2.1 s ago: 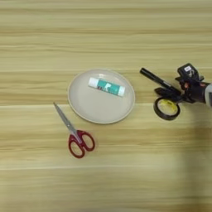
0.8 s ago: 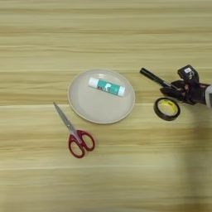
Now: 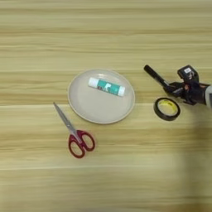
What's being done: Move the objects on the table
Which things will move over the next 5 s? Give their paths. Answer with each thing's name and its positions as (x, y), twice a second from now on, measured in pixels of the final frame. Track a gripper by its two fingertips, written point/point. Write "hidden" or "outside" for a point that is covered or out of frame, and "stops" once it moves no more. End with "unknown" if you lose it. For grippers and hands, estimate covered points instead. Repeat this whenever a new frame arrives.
black marker pen: (162, 82) (163, 82) (160, 72) (149, 59) (131, 54) (113, 66) (106, 78) (104, 87) (103, 93) (102, 99) (101, 102)
black robot gripper: (163, 88)/(167, 85) (163, 87)/(168, 84) (160, 79)/(164, 75) (149, 65)/(153, 60) (132, 60)/(135, 55) (115, 71)/(117, 66) (109, 84)/(110, 78) (108, 93)/(109, 86) (107, 99)/(109, 92) (107, 105)/(109, 98) (107, 108)/(108, 101)

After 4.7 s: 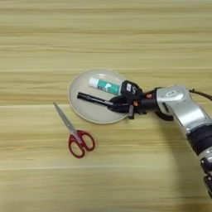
black robot gripper: (107, 107)/(109, 101) (107, 108)/(108, 101) (107, 108)/(108, 101) (107, 108)/(108, 101) (106, 108)/(107, 100) (104, 108)/(106, 95) (101, 108)/(106, 87) (102, 101)/(109, 74) (117, 87)/(128, 61) (133, 90)/(144, 66) (145, 102)/(155, 78)

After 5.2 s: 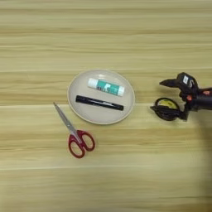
black tape roll with yellow core: (167, 109) (167, 109) (165, 106) (163, 103) (162, 101) (151, 99) (140, 98) (129, 98) (122, 104) (115, 110) (109, 114)
black robot gripper: (150, 107)/(159, 83) (157, 118)/(166, 93) (156, 115)/(164, 92) (155, 112)/(162, 91) (153, 108)/(161, 89) (144, 108)/(148, 88) (134, 108)/(136, 86) (125, 109)/(125, 85) (119, 115)/(116, 92) (112, 121)/(108, 98) (107, 126)/(102, 103)

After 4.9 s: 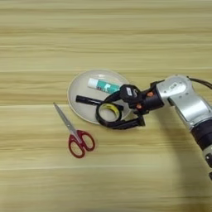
black marker pen: (100, 103) (100, 102) (100, 100) (100, 98) (100, 95) (101, 92) stops
round beige plate: (101, 97) (101, 95) stops
green and white glue stick: (106, 87) (105, 90) (104, 92) (104, 89) (104, 85) (105, 80) stops
black robot gripper: (107, 126)/(102, 103) (107, 125)/(101, 103) (107, 125)/(101, 102) (106, 124)/(100, 99) (104, 123)/(99, 96) (103, 123)/(98, 93) (100, 130)/(94, 96) (97, 136)/(89, 100) (91, 139)/(84, 102) (85, 141)/(78, 104) (80, 143)/(74, 105)

